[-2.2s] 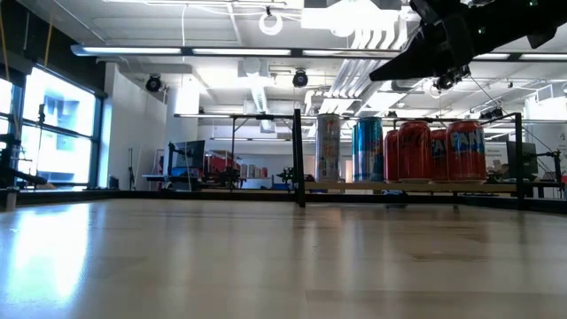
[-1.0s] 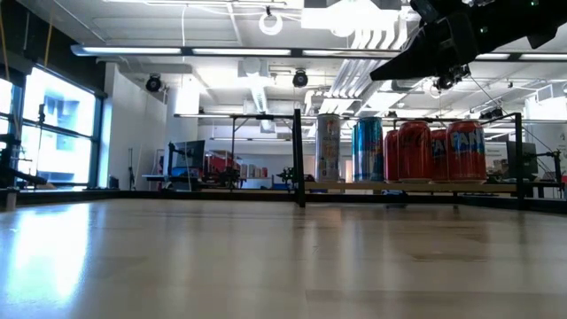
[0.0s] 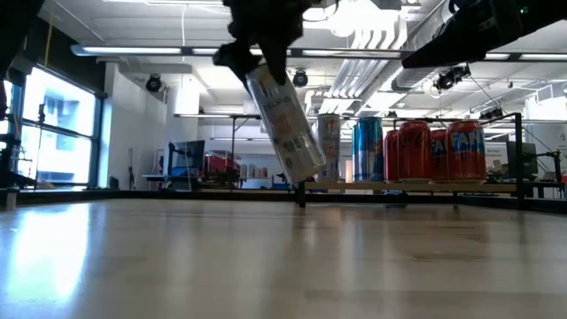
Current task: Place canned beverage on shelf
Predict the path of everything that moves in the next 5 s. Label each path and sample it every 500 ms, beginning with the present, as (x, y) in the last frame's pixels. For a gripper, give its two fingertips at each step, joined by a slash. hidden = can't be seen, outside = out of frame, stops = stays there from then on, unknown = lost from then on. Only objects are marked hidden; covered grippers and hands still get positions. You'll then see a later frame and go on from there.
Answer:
white slim Celsius can: (286, 123) (289, 134) (292, 145) (293, 154) (289, 155) (285, 156) stops
robot's left gripper: (256, 97)/(275, 85) (284, 118)/(302, 111) (283, 121)/(302, 114) (283, 123)/(302, 116) (277, 105)/(291, 100) (264, 101)/(281, 97) (254, 82)/(260, 90) (234, 91)/(237, 90) (217, 107)/(218, 107) (213, 105)/(213, 105) (213, 105)/(213, 105)
robot's right gripper: (403, 64)/(403, 64) (403, 64)/(403, 64) (403, 64)/(403, 64) (403, 64)/(403, 64) (403, 65)/(403, 65) (402, 69)/(402, 69) (386, 77)/(386, 77) (335, 88)/(334, 92) (288, 97)/(286, 102) (277, 99)/(277, 103) (281, 97)/(281, 102)

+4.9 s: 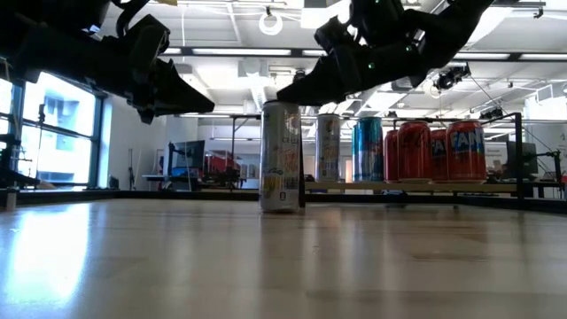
robot's left gripper: (213, 106)/(213, 106) (213, 105)/(213, 105) (213, 106)/(213, 106) (213, 106)/(213, 106) (216, 118)/(216, 117) (255, 148)/(255, 148) (250, 151)/(250, 151) (249, 127)/(249, 127) (263, 141)/(263, 141) (249, 148)/(249, 148) (250, 138)/(250, 138)
robot's right gripper: (280, 94)/(279, 99) (282, 96)/(280, 103) (274, 104)/(273, 110) (290, 86)/(288, 92) (307, 118)/(306, 118) (304, 136)/(304, 136) (321, 126)/(321, 126) (316, 113)/(316, 113) (304, 142)/(304, 142) (322, 121)/(322, 121) (303, 80)/(305, 90)

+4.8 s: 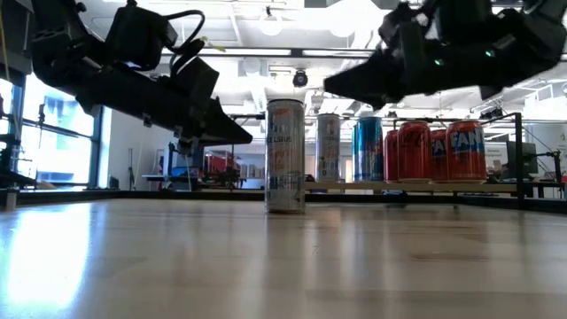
white slim Celsius can: (285, 156) (285, 156) (286, 157) (315, 115) (320, 126) (326, 136) (330, 145) stops
robot's left gripper: (250, 138)/(250, 138) (249, 141)/(249, 141) (249, 140)/(249, 140) (250, 141)/(250, 141) (250, 141)/(250, 141) (250, 140)/(250, 140) (250, 140)/(250, 140) (250, 140)/(250, 140) (250, 112)/(250, 112) (229, 71)/(229, 71) (218, 46)/(218, 46)
robot's right gripper: (326, 85)/(325, 87) (281, 85)/(293, 98) (267, 113)/(284, 121) (297, 69)/(300, 74) (333, 75)/(329, 78) (320, 104)/(318, 106) (322, 111)/(322, 114) (323, 100)/(324, 105) (341, 57)/(340, 60) (377, 72)/(377, 72) (406, 89)/(406, 89)

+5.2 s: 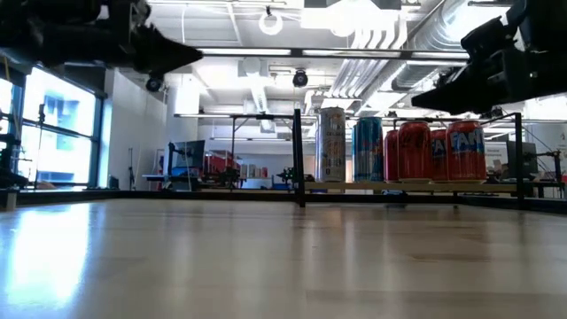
robot's left gripper: (204, 52)/(204, 52) (173, 70)/(173, 70) (163, 75)/(163, 75) (154, 82)/(154, 82) (152, 68)/(152, 68) (155, 68)/(155, 68) (157, 92)/(157, 92) stops
robot's right gripper: (411, 100)/(411, 100) (431, 102)/(431, 102) (438, 97)/(438, 97) (430, 97)/(430, 97) (428, 110)/(428, 110) stops

